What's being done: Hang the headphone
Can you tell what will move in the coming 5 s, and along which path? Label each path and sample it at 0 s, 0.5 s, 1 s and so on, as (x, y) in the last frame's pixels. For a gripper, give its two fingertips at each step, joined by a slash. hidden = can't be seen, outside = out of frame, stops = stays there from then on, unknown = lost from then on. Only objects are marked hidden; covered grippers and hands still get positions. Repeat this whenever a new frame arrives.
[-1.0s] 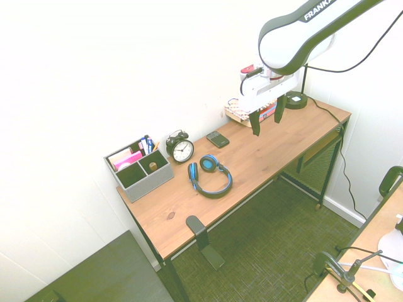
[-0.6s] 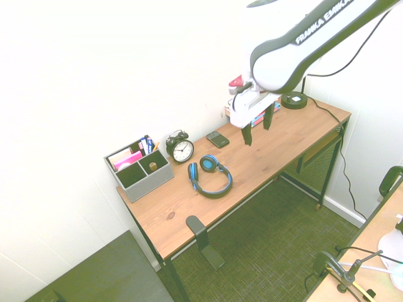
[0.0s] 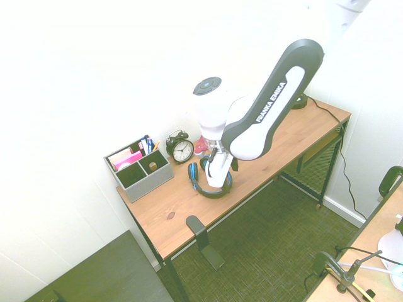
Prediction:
black and blue headphones: (210, 177) (210, 177) (210, 177) (211, 178) (215, 178) (222, 159) (226, 168) (227, 206) (228, 243) (229, 252) (231, 258)
robot gripper: (227, 193)/(236, 171) (218, 199)/(224, 178) (219, 202)/(224, 182) (219, 203)/(222, 189) (220, 202)/(221, 196) (215, 181)/(218, 178) (211, 188)/(215, 185) (209, 220)/(212, 218) (206, 253)/(210, 250) (205, 262)/(209, 260) (204, 268)/(209, 265)

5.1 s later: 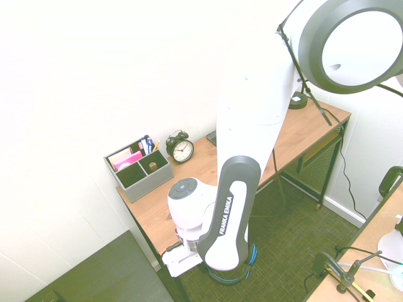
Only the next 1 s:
black and blue headphones: (231, 259) (212, 268) (210, 265)
robot gripper: (204, 270)/(208, 267) (198, 269)/(222, 253) (210, 221)/(235, 204)

